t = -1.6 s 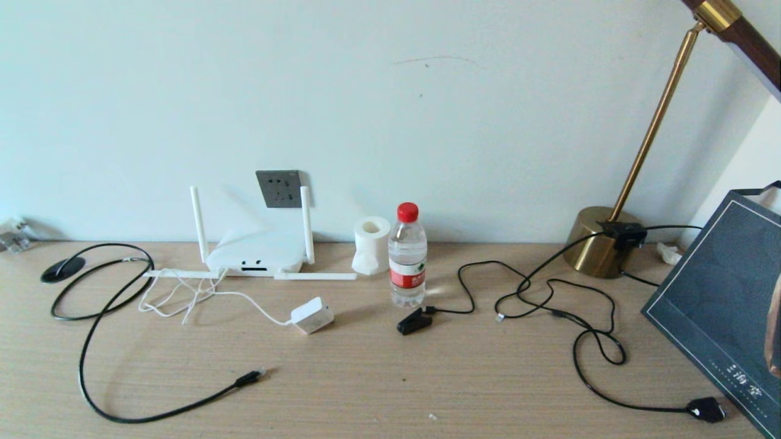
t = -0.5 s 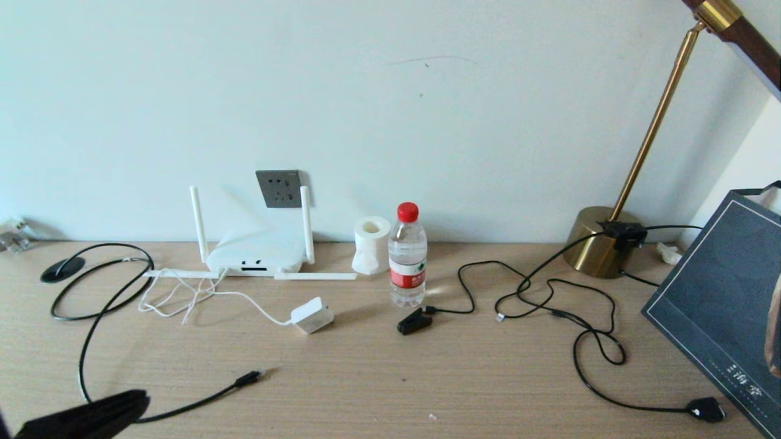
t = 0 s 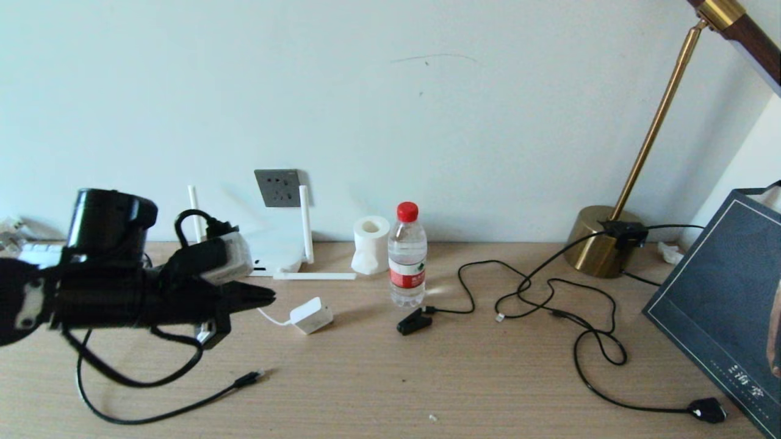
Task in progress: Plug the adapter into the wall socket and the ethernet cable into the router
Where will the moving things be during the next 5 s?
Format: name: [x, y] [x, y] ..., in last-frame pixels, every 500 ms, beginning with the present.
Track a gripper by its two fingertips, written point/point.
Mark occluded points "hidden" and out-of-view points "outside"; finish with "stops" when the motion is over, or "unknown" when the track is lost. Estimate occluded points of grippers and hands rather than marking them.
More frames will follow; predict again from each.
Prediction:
robot's left gripper: [268, 296]/[268, 298] [297, 268]/[295, 286] [309, 283]/[304, 325] [310, 288]/[314, 333] [310, 290]/[318, 336] [312, 293]/[320, 340] [313, 293]/[322, 339] [316, 289]/[324, 335] [315, 299]/[320, 326] [316, 307]/[318, 320] [315, 302]/[317, 316]

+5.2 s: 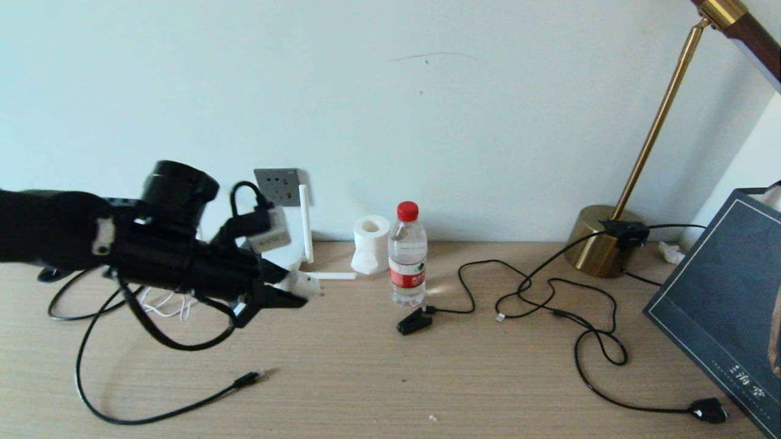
white power adapter: [297, 287] [240, 192] [235, 198] [234, 203] [250, 200] [257, 198] [262, 195] stops
robot's left gripper: [302, 283]/[305, 299] [243, 188]/[256, 188] [220, 227]/[236, 225] [233, 199]/[248, 200] [251, 198]/[265, 199] [258, 196]/[272, 197] [262, 194]/[276, 195] [264, 193]/[278, 194] [265, 191]/[278, 192] [265, 189]/[278, 190] [263, 184]/[276, 185]

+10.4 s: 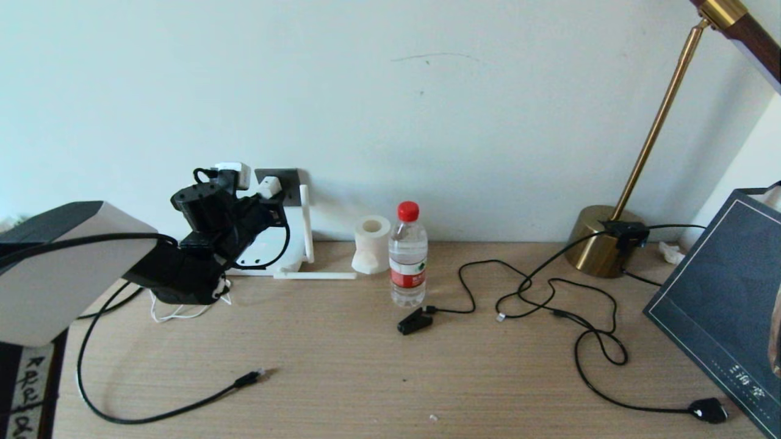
robot's left gripper: [269, 188]/[282, 189] [269, 190]/[282, 191] [270, 191]/[283, 192] [272, 193]/[284, 193] [271, 193]/[284, 194] [272, 196]/[284, 196] [272, 196]/[284, 197] [272, 197]/[284, 197] [268, 196]/[294, 197] [261, 201]/[297, 202] [252, 198]/[295, 199]

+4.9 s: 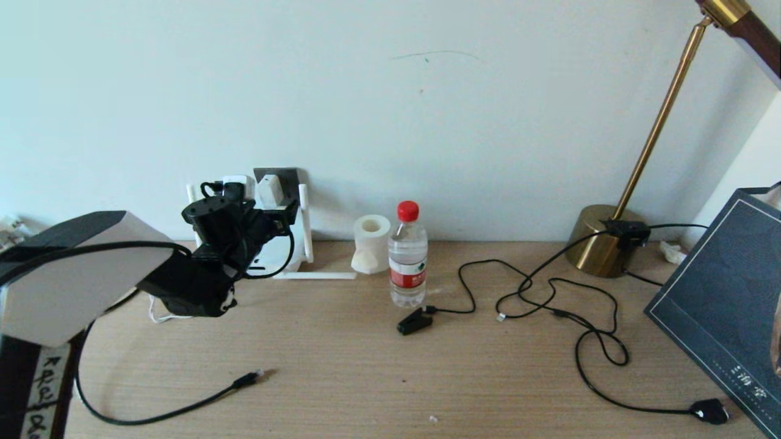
robot's left gripper: [254, 200]/[296, 201] [247, 198]/[293, 199] [241, 213]/[290, 216] [229, 262]/[277, 287] [222, 300]/[254, 352] [220, 343]/[221, 419] [231, 342]/[228, 412] [237, 341]/[234, 408] [238, 346]/[235, 411] [239, 360]/[236, 399] [235, 382]/[235, 385]

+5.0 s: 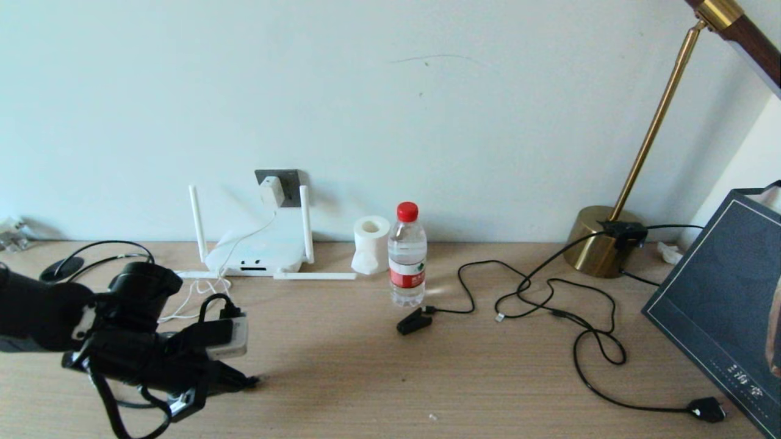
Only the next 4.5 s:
black ethernet cable: [129, 329] [137, 313] [157, 275] [168, 256] [178, 253] [192, 253] [206, 252] [220, 252] [231, 253] [228, 254]
robot's left gripper: [235, 382]/[235, 385] [244, 339]/[244, 341] [297, 205]/[297, 208] [326, 212]/[327, 215] [336, 199]/[337, 202] [377, 207]/[378, 210] [406, 199]/[407, 203] [445, 204]/[446, 207] stops
robot's right gripper: outside outside outside outside [561, 220]/[579, 219] [476, 210]/[513, 209] [462, 197]/[503, 196] [460, 199]/[502, 197] [460, 201]/[502, 200] [456, 209]/[499, 206]

